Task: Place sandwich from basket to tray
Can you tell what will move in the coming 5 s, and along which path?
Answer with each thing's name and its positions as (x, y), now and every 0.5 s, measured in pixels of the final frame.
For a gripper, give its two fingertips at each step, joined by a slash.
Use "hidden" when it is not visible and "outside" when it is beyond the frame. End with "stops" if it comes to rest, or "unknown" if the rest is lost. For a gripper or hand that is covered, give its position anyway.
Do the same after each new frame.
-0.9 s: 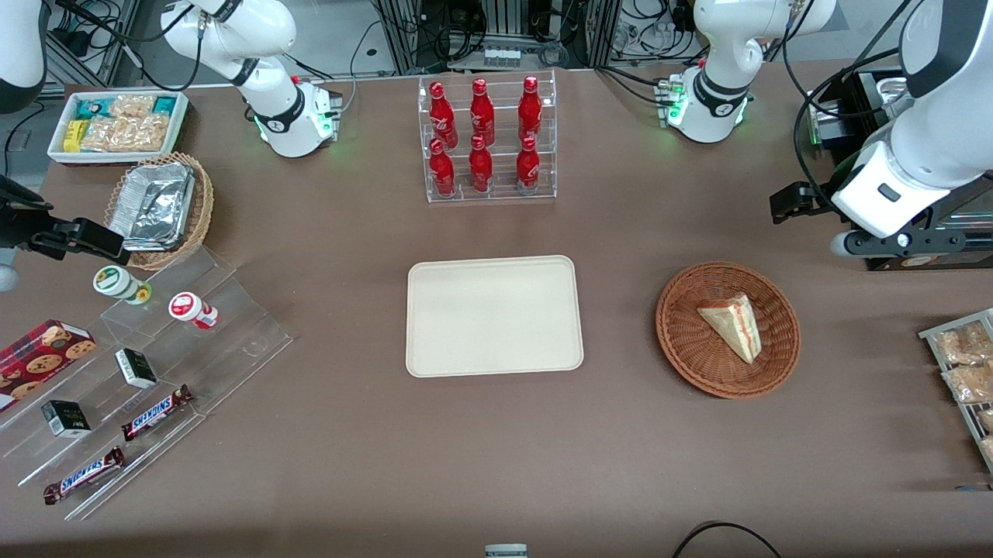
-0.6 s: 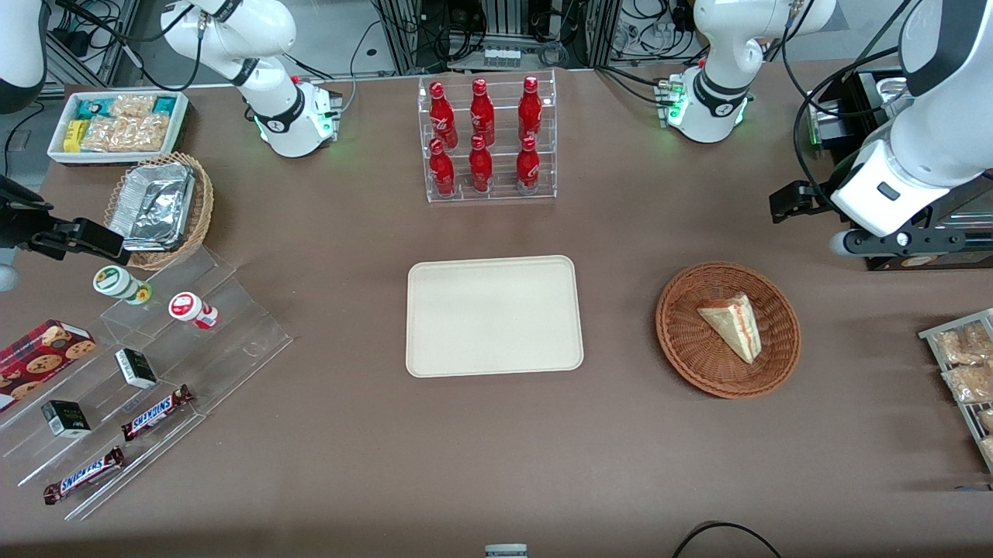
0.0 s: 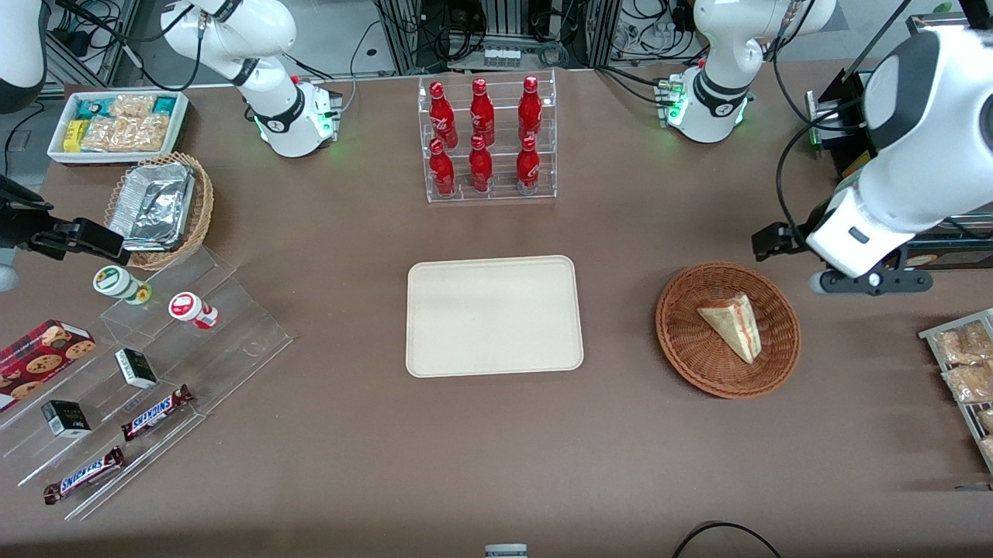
triangular sandwich: (734, 325) (734, 325) (734, 325) (734, 325) (734, 325) (734, 325) (734, 325) (734, 325) (735, 329) (730, 331) (683, 323)
gripper: (760, 256)/(818, 255) (742, 279)/(796, 278) (732, 293)/(781, 291) (736, 300)/(781, 294) (733, 313)/(767, 290) (729, 315)/(760, 290) (721, 318)/(753, 293) (719, 320)/(747, 297) (728, 318)/(739, 309) (729, 317)/(735, 313) (682, 306)/(688, 303)

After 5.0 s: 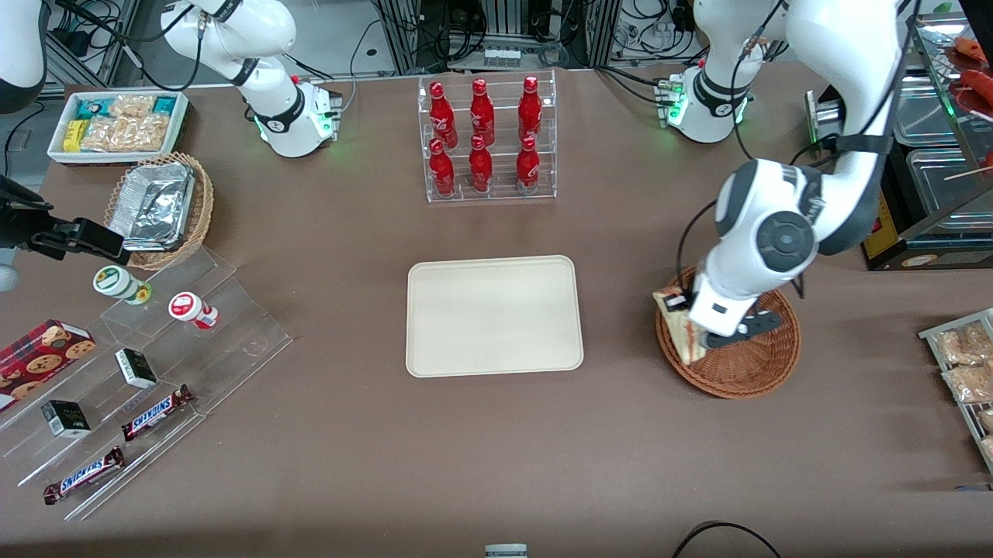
triangular sandwich: (681, 322) (613, 320) (558, 319) (520, 316) (495, 315) stops
gripper: (679, 305)/(686, 303) (610, 296)/(617, 294) (552, 296)/(559, 295) (505, 296)/(512, 295) (488, 292)/(494, 290) (491, 296)/(497, 294) (485, 300)/(500, 296) (466, 301)/(508, 290) (470, 284)/(517, 277) (547, 302)/(598, 301) (641, 297)/(695, 303)

